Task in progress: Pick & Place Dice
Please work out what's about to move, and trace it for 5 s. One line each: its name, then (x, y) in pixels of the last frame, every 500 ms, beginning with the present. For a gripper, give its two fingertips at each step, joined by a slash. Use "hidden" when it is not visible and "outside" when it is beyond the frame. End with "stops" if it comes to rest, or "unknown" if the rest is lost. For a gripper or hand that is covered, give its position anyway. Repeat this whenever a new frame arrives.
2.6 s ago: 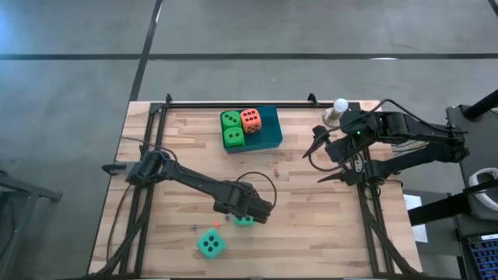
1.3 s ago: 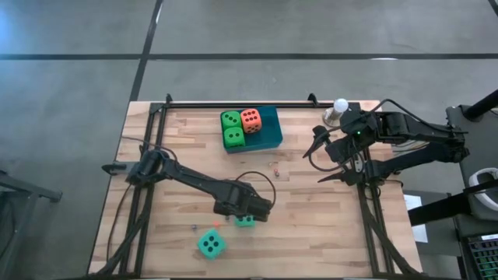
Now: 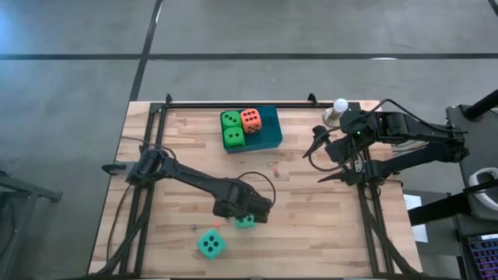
large turquoise die: (245, 217) (245, 217) (245, 217) (246, 217) (246, 217) (241, 216) (236, 215) stops
robot's left gripper: (234, 215)/(255, 218) (235, 216)/(257, 217) (233, 218)/(255, 217) (234, 216)/(255, 215) (235, 213)/(255, 212) (225, 210)/(246, 210) (227, 210)/(248, 209) (225, 211)/(247, 209) (224, 213)/(246, 211) stops

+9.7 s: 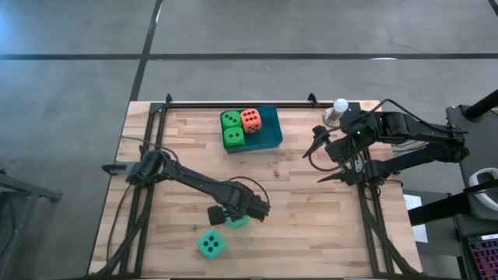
large turquoise die: (236, 216) (236, 217) (238, 215) (240, 204) (239, 187) (240, 172) (242, 168) (243, 168) (244, 168) (244, 168) (245, 164)
robot's left gripper: (226, 218)/(247, 212) (227, 218)/(248, 212) (227, 213)/(248, 215) (231, 202)/(250, 208) (230, 181)/(247, 191) (231, 162)/(246, 175) (232, 161)/(246, 174) (232, 162)/(246, 175) (233, 162)/(248, 175) stops
robot's right gripper: (318, 182)/(304, 159) (318, 182)/(304, 159) (318, 182)/(304, 159) (318, 182)/(304, 159) (318, 182)/(304, 159) (318, 182)/(304, 159) (318, 182)/(304, 159) (318, 181)/(303, 159) (312, 172)/(302, 148) (309, 167)/(303, 143) (310, 167)/(302, 143)

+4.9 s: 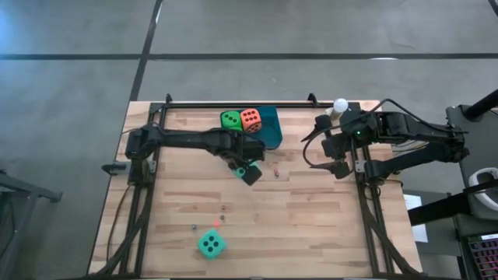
large turquoise die: (244, 166) (249, 154) (257, 131) stops
robot's left gripper: (235, 160)/(249, 174) (240, 146)/(250, 162) (247, 121)/(255, 139) stops

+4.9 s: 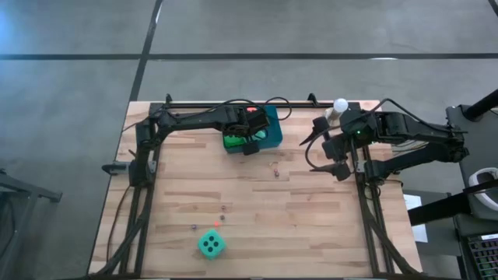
robot's right gripper: (310, 170)/(300, 146) (310, 169)/(301, 149) (307, 156)/(305, 149) (301, 146)/(301, 145) (286, 135)/(286, 135) (273, 133)/(273, 133) (261, 131)/(261, 131) (255, 132)/(255, 132) (255, 133)/(255, 133) stops

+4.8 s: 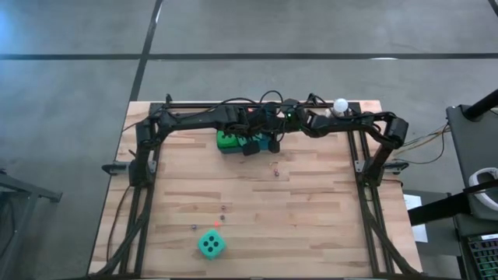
robot's left gripper: (248, 123)/(254, 141) (248, 123)/(253, 142) (247, 123)/(253, 142) (248, 122)/(254, 141) (249, 122)/(254, 140) (251, 121)/(256, 140) (252, 120)/(258, 138) (250, 118)/(256, 136) (238, 115)/(247, 133) (235, 129)/(241, 149) (221, 147)/(226, 168)
robot's right gripper: (252, 130)/(252, 130) (251, 132)/(251, 132) (255, 128)/(255, 128) (255, 132)/(255, 132) (256, 131)/(256, 131) (253, 132)/(253, 132) (255, 133)/(255, 133) (257, 132)/(257, 132) (276, 139)/(276, 139) (292, 145)/(292, 145) (298, 165)/(298, 165)

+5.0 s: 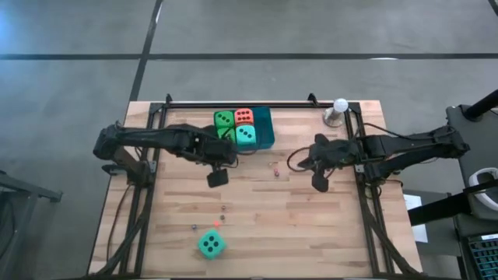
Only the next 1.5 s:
robot's left gripper: (221, 147)/(226, 168) (217, 168)/(222, 191) (200, 208)/(210, 229) (190, 251)/(202, 267)
robot's right gripper: (298, 165)/(298, 165) (297, 183)/(297, 183) (300, 194)/(300, 194) (300, 194)/(300, 194)

